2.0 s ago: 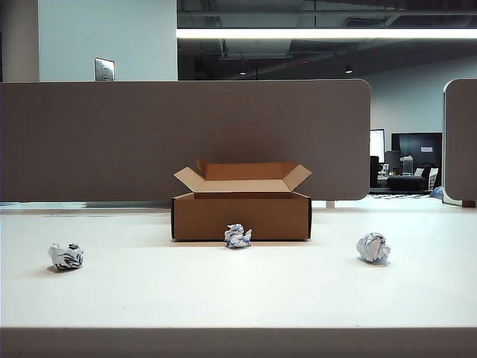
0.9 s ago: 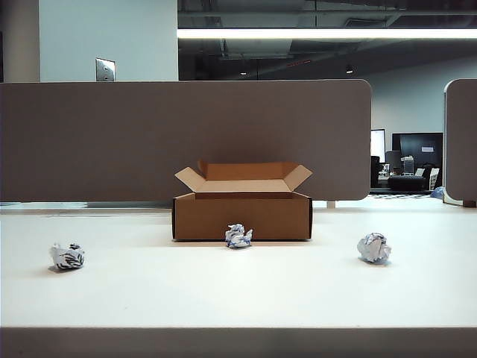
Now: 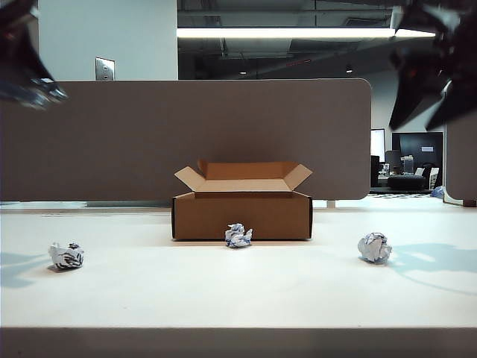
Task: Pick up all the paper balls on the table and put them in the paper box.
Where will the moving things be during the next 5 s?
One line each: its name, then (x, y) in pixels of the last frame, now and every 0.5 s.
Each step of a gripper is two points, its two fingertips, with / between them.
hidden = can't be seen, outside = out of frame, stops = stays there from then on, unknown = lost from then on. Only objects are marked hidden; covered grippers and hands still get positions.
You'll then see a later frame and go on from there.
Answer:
black-patterned paper ball: (66, 257) (66, 257) (66, 257) (66, 257) (66, 257) (66, 257) (66, 257) (70, 255) (72, 254) (74, 251) (119, 190)
white paper ball: (373, 248) (373, 248) (373, 248) (373, 248) (375, 247) (377, 247) (382, 248) (378, 247) (374, 246) (369, 239) (333, 188)
robot's left gripper: (48, 108)/(65, 101) (65, 181)/(89, 176) (46, 228)/(70, 230) (43, 245)/(78, 248) (50, 255)/(83, 257) (51, 261)/(84, 262) (53, 263)/(86, 262) (58, 264)/(78, 263) (66, 260)/(77, 260) (70, 258)/(77, 258) (109, 183)/(116, 181)
robot's right gripper: (391, 130)/(429, 130) (366, 202)/(412, 203) (357, 215)/(403, 216) (358, 231)/(405, 233) (351, 237)/(397, 239) (358, 249)/(402, 254) (365, 254)/(391, 257) (368, 257)/(381, 258) (372, 256)/(379, 257) (368, 252)/(375, 253) (340, 201)/(346, 202)

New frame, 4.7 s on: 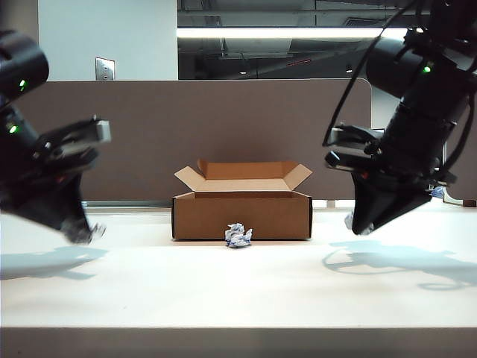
black-patterned paper ball: (83, 232) (154, 150) hidden hidden hidden hidden hidden hidden hidden hidden hidden
white paper ball: (359, 222) (308, 155) hidden hidden hidden hidden hidden hidden hidden hidden hidden
blue-patterned paper ball: (238, 236) (238, 236) (238, 236) (238, 236) (238, 236) (238, 236) (229, 208) hidden hidden hidden hidden
robot's left gripper: (82, 236)/(89, 235) (148, 125)/(154, 122) (188, 137)/(204, 127) (180, 119)/(196, 109) (169, 128)/(186, 119) (167, 129)/(184, 120) (166, 129)/(183, 121) (166, 129)/(183, 121) (169, 125)/(182, 119) (126, 29)/(128, 28) outside
robot's right gripper: (356, 231)/(363, 232) (302, 155)/(307, 156) (276, 150)/(290, 155) (257, 155)/(273, 162) (224, 203)/(255, 198) (215, 227)/(247, 224) (228, 231)/(241, 230) (221, 141)/(232, 141) (243, 155)/(269, 153) (281, 57)/(281, 57) outside

